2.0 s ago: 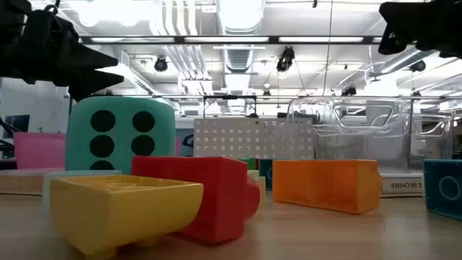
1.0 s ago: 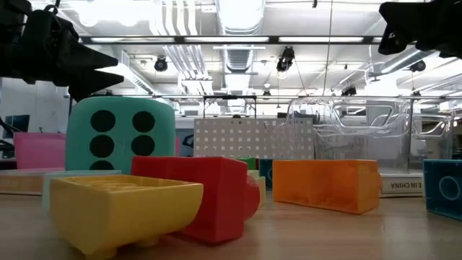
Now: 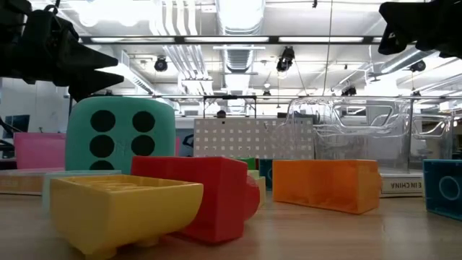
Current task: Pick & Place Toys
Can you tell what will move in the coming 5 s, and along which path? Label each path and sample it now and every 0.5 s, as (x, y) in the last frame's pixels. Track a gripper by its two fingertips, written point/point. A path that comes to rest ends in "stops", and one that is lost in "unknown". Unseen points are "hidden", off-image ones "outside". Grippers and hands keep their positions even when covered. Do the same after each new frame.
robot's left gripper: (123, 79)/(117, 63) (123, 79)/(117, 64) (123, 79)/(117, 63) (123, 79)/(117, 64) (123, 78)/(118, 61) (123, 84)/(122, 64) (124, 67)/(122, 45) (113, 12)/outside (114, 15)/outside (114, 14)/outside (117, 21)/outside
robot's right gripper: (381, 9)/(381, 9) (381, 9)/(381, 9) (381, 8)/(381, 9) (381, 8)/(381, 9) (381, 7)/(381, 7) (381, 2)/(381, 2) (367, 7)/(367, 7) (366, 4)/(366, 5) (363, 8)/(363, 8) (362, 3)/(362, 4) (350, 13)/(350, 13)

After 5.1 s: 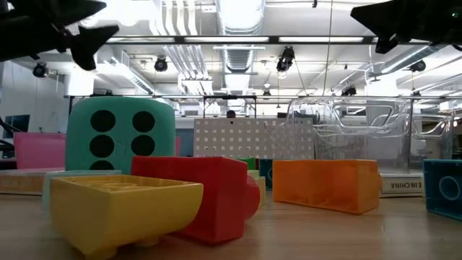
teal foam die: (121, 148) (121, 148) (121, 148) (121, 148) (121, 148) (121, 148) (121, 148) (121, 148) (123, 146) (133, 140) (140, 136)
robot's left gripper: (119, 28)/(107, 7) (123, 57)/(113, 41) (123, 71)/(113, 57) (122, 77)/(112, 65) stops
robot's right gripper: (349, 14)/(349, 14) (347, 14)/(347, 14) (336, 17)/(336, 17) (298, 22)/(298, 23) (261, 14)/(260, 18) (217, 31)/(215, 47) (145, 36)/(147, 68) (106, 93)/(120, 111) (122, 121)/(132, 131) (147, 150)/(150, 153) (162, 163)/(160, 161)

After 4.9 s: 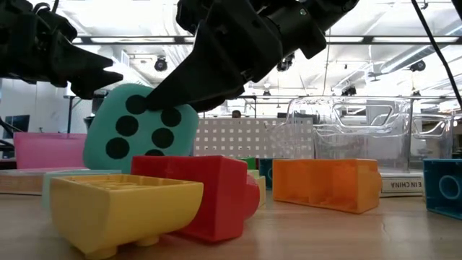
teal foam die: (140, 136) (140, 136) (139, 136) (137, 138) (137, 138) (137, 137) (161, 136) (213, 92) (258, 83) (291, 115) (302, 142)
light green toy block: (242, 191) (242, 191) (242, 191) (242, 191) (242, 191) (242, 191) (253, 192) (261, 192) stops
robot's right gripper: (158, 160)/(158, 160) (163, 161)/(161, 160) (156, 149)/(155, 151) (150, 145)/(151, 149) (151, 146)/(150, 148) (151, 141)/(151, 143) (166, 114)/(161, 121) (209, 54)/(200, 61) (287, 55)/(281, 56) (296, 107)/(300, 103) (300, 118)/(301, 113)

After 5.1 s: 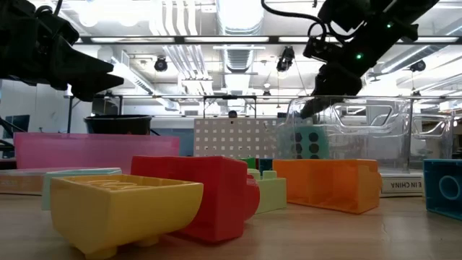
robot's left gripper: (123, 81)/(112, 69) (123, 81)/(112, 69) (124, 83)/(118, 72) (116, 75)/(100, 51) (117, 76)/(101, 51) (116, 80)/(101, 55) (118, 76)/(103, 54) (119, 78)/(104, 56) (118, 76)/(102, 58) (119, 75)/(103, 56) (118, 75)/(87, 43)
robot's right gripper: (298, 117)/(301, 112) (283, 94)/(288, 95) (273, 60)/(270, 74) (275, 61)/(271, 75) stops

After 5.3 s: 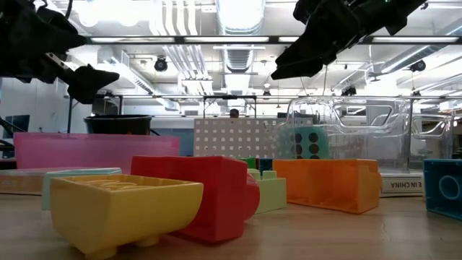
robot's left gripper: (117, 75)/(84, 40) (103, 69)/(68, 31) (65, 75)/outside (12, 77)/outside outside outside outside outside outside outside outside

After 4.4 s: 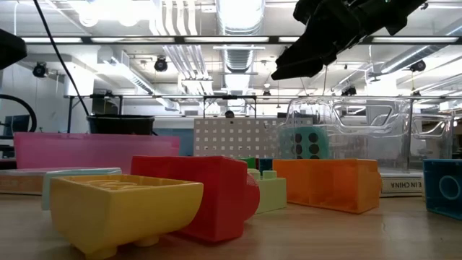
purple foam die: hidden hidden hidden hidden (110, 68) (159, 67) (208, 66) (232, 78) (221, 109) (210, 141) (206, 153)
robot's left gripper: outside outside outside (17, 91)/outside (125, 45)/(99, 37) (200, 44)/(200, 32) (224, 44)/(226, 34) (234, 46)/(240, 39) (223, 90)/(228, 88) (213, 104)/(220, 101) (214, 102)/(222, 99)
robot's right gripper: (276, 64)/(272, 78) (276, 64)/(272, 78) (276, 64)/(272, 78) (276, 64)/(272, 78) (276, 63)/(272, 78) (277, 66)/(270, 75) (274, 61)/(267, 69) (265, 51)/(260, 61) (268, 67)/(264, 75) (265, 88)/(260, 92) (264, 81)/(260, 86)

